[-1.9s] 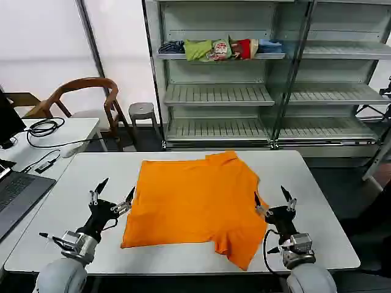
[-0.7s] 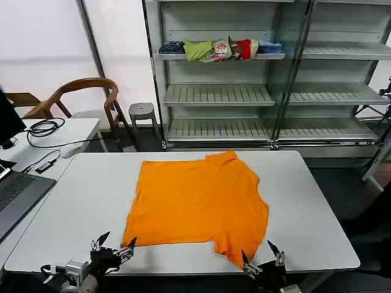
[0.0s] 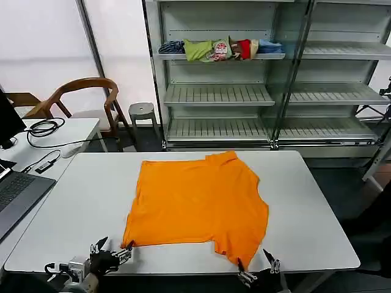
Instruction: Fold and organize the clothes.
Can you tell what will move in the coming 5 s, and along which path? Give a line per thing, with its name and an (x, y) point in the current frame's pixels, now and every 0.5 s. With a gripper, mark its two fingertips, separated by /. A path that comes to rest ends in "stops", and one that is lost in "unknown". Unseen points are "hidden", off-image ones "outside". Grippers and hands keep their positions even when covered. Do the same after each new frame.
orange T-shirt: (200, 204) (200, 204) (200, 204) (200, 203) (200, 201) (201, 197) (199, 193) stops
robot's left gripper: (110, 239)/(132, 241) (121, 241)/(122, 241) (124, 241)/(124, 241) (127, 237)/(127, 237) (130, 224)/(130, 224) (132, 209)/(132, 209) (131, 200)/(131, 200) (130, 197)/(130, 197) (119, 196)/(137, 196) (115, 195)/(133, 195) (125, 214)/(144, 216)
robot's right gripper: (236, 258)/(257, 250) (245, 259)/(245, 259) (245, 260)/(245, 260) (243, 253)/(243, 253) (247, 231)/(247, 231) (244, 208)/(244, 208) (243, 195)/(243, 195) (242, 186)/(242, 186) (230, 187)/(249, 181) (239, 190)/(258, 184) (250, 207)/(271, 202)

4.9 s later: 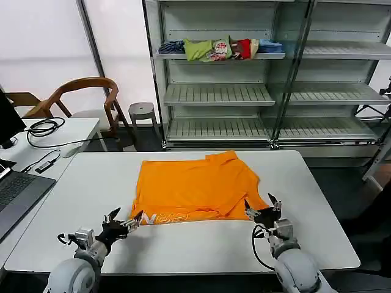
orange T-shirt: (197, 190) (197, 190) (197, 190) (198, 190) (198, 190) (198, 191) (197, 198) (196, 206) (195, 214) stops
robot's left gripper: (124, 211)/(143, 213) (124, 218)/(143, 219) (122, 216)/(142, 217) (132, 218)/(133, 218) (132, 218)/(133, 218) (131, 218)/(131, 218) (126, 223)/(127, 223) (121, 236)/(121, 236) (117, 244)/(117, 244) (107, 244)/(129, 249) (105, 228)/(127, 232)
robot's right gripper: (248, 203)/(268, 198) (254, 213)/(274, 209) (250, 212)/(270, 208) (256, 212)/(256, 212) (255, 213)/(255, 213) (256, 214)/(256, 214) (257, 224)/(257, 224) (255, 238)/(255, 238) (255, 242)/(255, 242) (244, 247)/(266, 240) (247, 230)/(269, 223)

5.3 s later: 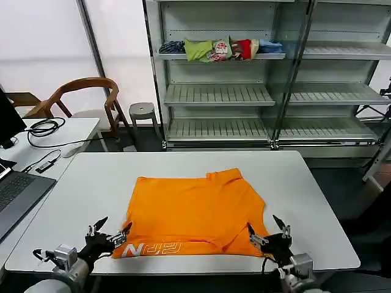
robot's left gripper: (110, 218)/(131, 222) (117, 194)/(137, 197) (126, 180)/(144, 183) (131, 173)/(147, 176) (131, 175)/(147, 177) (130, 176)/(146, 177) (138, 178)/(139, 178) (140, 179)/(141, 179) (141, 179)/(142, 179) (138, 178)/(138, 178) (135, 178)/(136, 178)
robot's right gripper: (246, 213)/(268, 208) (241, 186)/(261, 182) (234, 169)/(252, 166) (229, 162)/(246, 160) (227, 165)/(243, 164) (227, 168)/(243, 166) (233, 168)/(233, 168) stops

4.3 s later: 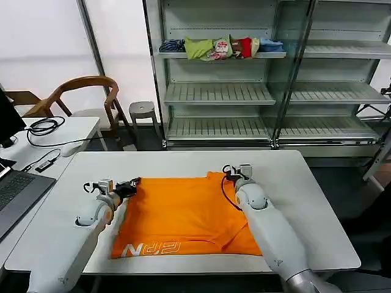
orange T-shirt: (194, 217) (194, 219) (194, 221) (194, 222) (194, 224) (194, 226) stops
robot's left gripper: (139, 178)/(140, 178) (136, 177)/(137, 177) (135, 182)/(136, 182) (135, 192)/(136, 192) (134, 198)/(135, 198) (134, 203)/(134, 203) (132, 208)/(132, 208) (123, 212)/(140, 215) (122, 212)/(140, 215) (122, 212)/(142, 215) (116, 220)/(137, 219)
robot's right gripper: (231, 165)/(231, 165) (231, 167)/(231, 167) (234, 169)/(234, 169) (236, 180)/(236, 180) (238, 189)/(238, 189) (241, 194)/(241, 194) (242, 195)/(242, 195) (237, 199)/(244, 197) (234, 204)/(254, 200) (241, 203)/(261, 199) (243, 205)/(264, 200)

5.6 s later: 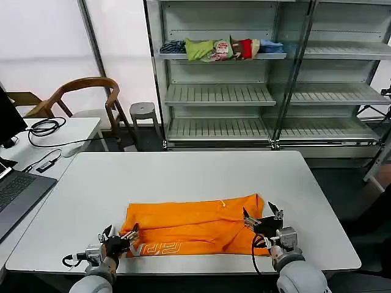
orange T-shirt: (194, 228) (195, 228) (194, 228) (189, 228) (175, 227) (164, 226) (174, 226) (183, 225) (188, 225) stops
robot's left gripper: (115, 225)/(136, 223) (127, 227)/(128, 227) (131, 228)/(131, 228) (131, 228)/(131, 228) (107, 223)/(108, 223) (94, 206)/(94, 206) (130, 197)/(131, 197) (169, 202)/(169, 202) (188, 200)/(189, 200) (194, 204)/(216, 211) (206, 203)/(228, 212)
robot's right gripper: (243, 205)/(264, 200) (243, 206)/(264, 201) (243, 207)/(265, 202) (243, 206)/(265, 201) (243, 204)/(265, 199) (245, 204)/(266, 198) (252, 203)/(274, 197) (256, 202)/(277, 197) (257, 201)/(279, 195) stops

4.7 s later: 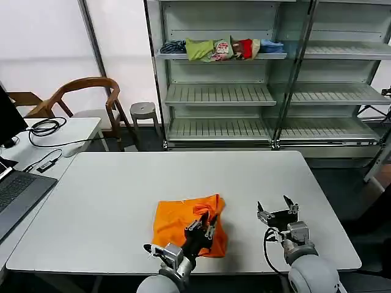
orange T-shirt: (190, 227) (190, 227) (190, 227) (190, 227) (189, 227) (188, 226) (184, 225) (177, 223) (117, 219) (79, 213) (116, 215)
robot's left gripper: (202, 211)/(224, 219) (191, 194)/(213, 201) (155, 207)/(176, 209) (149, 216)/(170, 216) (147, 219)/(168, 218) (160, 221)/(161, 221) (163, 223)/(163, 223) (153, 216)/(154, 216) (98, 203)/(98, 203) (72, 189)/(73, 189) (160, 217)/(161, 217)
robot's right gripper: (257, 199)/(279, 194) (254, 197)/(276, 192) (253, 196)/(275, 191) (253, 195)/(275, 190) (253, 196)/(275, 191) (253, 197)/(275, 192) (253, 198)/(275, 192) (251, 196)/(273, 191) (248, 194)/(270, 188) (251, 193)/(273, 187) (261, 196)/(283, 191)

